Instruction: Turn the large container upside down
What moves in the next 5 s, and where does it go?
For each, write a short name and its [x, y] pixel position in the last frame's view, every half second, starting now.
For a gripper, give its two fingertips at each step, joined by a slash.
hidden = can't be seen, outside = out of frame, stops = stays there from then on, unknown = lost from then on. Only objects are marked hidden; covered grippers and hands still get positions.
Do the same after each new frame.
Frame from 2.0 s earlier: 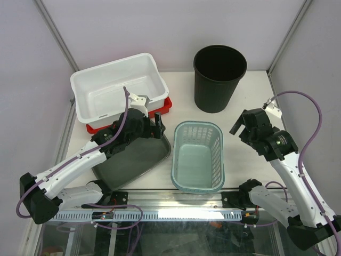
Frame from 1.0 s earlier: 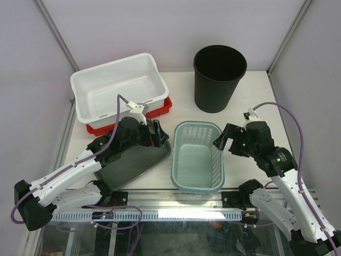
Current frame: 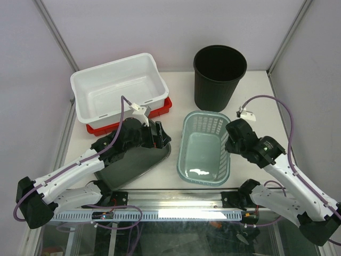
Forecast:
light teal perforated basket: [204, 148] [208, 138] [208, 137] [208, 137] [207, 136] [202, 126] [201, 131] [203, 136] [205, 136] stops
robot's left gripper: [154, 136]/[170, 138] [153, 137]/[169, 138] [145, 133]/[163, 134] [138, 133]/[156, 133] [138, 135]/[156, 136] [140, 137]/[158, 138] [144, 137]/[162, 138] [149, 136]/[166, 138] [151, 133]/[167, 135] [153, 137]/[169, 140] [162, 140]/[176, 144]
robot's right gripper: [228, 144]/[229, 144] [223, 129]/[243, 131] [213, 116]/[234, 118] [183, 129]/[202, 128] [185, 128]/[186, 128] [192, 117]/[192, 117] [204, 122]/[205, 122] [214, 123]/[220, 128] [226, 118]/[237, 122] [212, 135]/[227, 134] [218, 134]/[226, 134]

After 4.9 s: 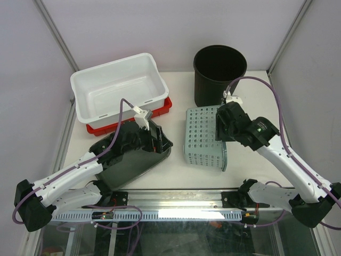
light teal perforated basket: [206, 137] [206, 137] [206, 137] [207, 137] [207, 137] [200, 139] [201, 143] [197, 141] [201, 141] [227, 142] [238, 143]
robot's left gripper: [157, 140]/[172, 143] [169, 145]/[180, 149] [175, 146]/[184, 148] [185, 149]/[188, 150] [186, 151]/[188, 151] [192, 145]/[193, 146] [202, 150]/[203, 151] [196, 136]/[204, 141] [171, 129]/[185, 130] [212, 138]/[223, 140] [180, 118]/[193, 122]
robot's right gripper: [217, 134]/[226, 134] [221, 136]/[225, 136] [222, 136]/[225, 136] [221, 136]/[225, 136] [222, 137]/[226, 137] [226, 140]/[229, 140] [226, 150]/[230, 151] [229, 139]/[240, 145] [233, 134]/[246, 140] [241, 129]/[254, 136] [217, 130]/[232, 133]

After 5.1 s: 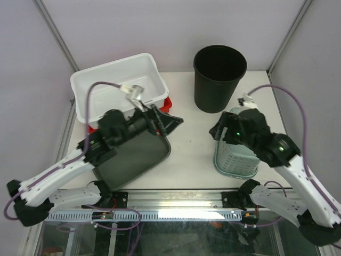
light teal perforated basket: [239, 143] [243, 143] [273, 145] [273, 145] [276, 145] stops
large black ribbed bin: [218, 79] [218, 79] [218, 79] [218, 79] [218, 79] [218, 79] [218, 79] [217, 82] [210, 93] [206, 101] [205, 111]
robot's left gripper: [170, 115]/[183, 119] [160, 119]/[177, 120] [164, 115]/[181, 117] [167, 106]/[182, 108] [170, 108]/[185, 111] [164, 93]/[181, 98] [149, 88]/[167, 89] [151, 90]/[169, 90] [157, 91]/[173, 91] [164, 95]/[179, 94] [167, 101]/[181, 99]
robot's right gripper: [211, 130]/[225, 133] [211, 125]/[226, 129] [243, 128]/[257, 137] [230, 128]/[244, 135] [244, 133]/[257, 141] [223, 90]/[237, 93] [195, 62]/[208, 58] [198, 71]/[198, 71] [227, 67]/[227, 67] [222, 79]/[222, 79] [221, 89]/[222, 90]

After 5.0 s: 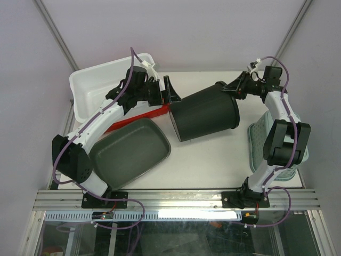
large black ribbed bin: [205, 112] [206, 112] [209, 116] [212, 124] [215, 134] [218, 142] [219, 149] [219, 149] [222, 132] [222, 118] [222, 115]
robot's left gripper: [167, 103]/[181, 100] [168, 115]/[180, 109] [174, 114]/[184, 108] [176, 112]/[186, 106] [177, 112]/[186, 106] [174, 115]/[184, 110] [169, 119]/[181, 116] [169, 118]/[181, 115] [169, 113]/[180, 110] [169, 108]/[181, 104] [183, 118]/[194, 112]
robot's right gripper: [221, 89]/[222, 92] [224, 90]/[229, 94] [226, 89]/[234, 94] [232, 93]/[236, 95] [231, 101]/[238, 104] [238, 109]/[248, 112] [242, 124]/[246, 125] [240, 122]/[242, 123] [236, 101]/[237, 102] [237, 88]/[238, 89] [241, 85]/[242, 87]

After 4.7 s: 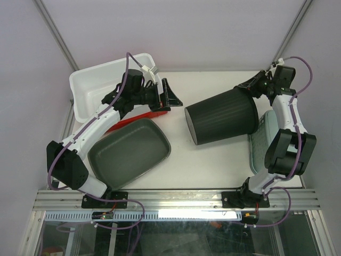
large black ribbed bin: [223, 116] [221, 115] [217, 113] [214, 115] [211, 117] [210, 117] [212, 112] [212, 107] [207, 102] [203, 100] [207, 98]
robot's left gripper: [171, 109]/[182, 104] [185, 118]/[197, 113] [183, 110]/[194, 104] [176, 102]/[186, 95] [168, 103]/[181, 97] [171, 122]/[184, 116] [178, 120]/[190, 114] [187, 96]/[198, 89] [195, 73]/[205, 67] [200, 68]/[209, 61] [209, 74]/[218, 68]
robot's right gripper: [239, 86]/[241, 87] [240, 85]/[241, 87] [234, 84]/[235, 86] [221, 84]/[224, 89] [226, 88]/[233, 92] [230, 94]/[234, 95] [231, 93]/[233, 94] [241, 88]/[242, 89] [238, 88]/[238, 90] [226, 92]/[226, 94] [227, 82]/[233, 89]

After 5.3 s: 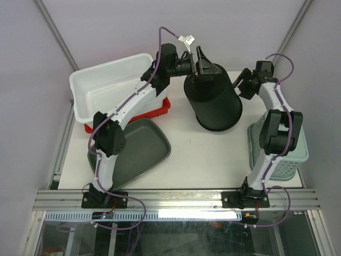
large black ribbed bin: [213, 98] [213, 100] [213, 102] [213, 104] [230, 90] [249, 75] [252, 72] [258, 71] stops
robot's left gripper: [213, 78]/[221, 71] [214, 80]/[222, 73] [198, 71]/[210, 67] [123, 62]/[139, 55] [122, 73]/[138, 66] [122, 77]/[138, 70] [121, 87]/[137, 81] [137, 88]/[155, 88] [140, 92]/[158, 97] [148, 82]/[166, 79] [154, 82]/[164, 81]
robot's right gripper: [230, 87]/[239, 94] [237, 85]/[249, 94] [243, 58]/[259, 63] [173, 111]/[183, 102] [205, 98]/[220, 96] [195, 85]/[214, 83] [225, 79]/[242, 80] [199, 84]/[217, 85] [220, 95]/[239, 98] [219, 102]/[237, 105] [218, 104]/[237, 107]

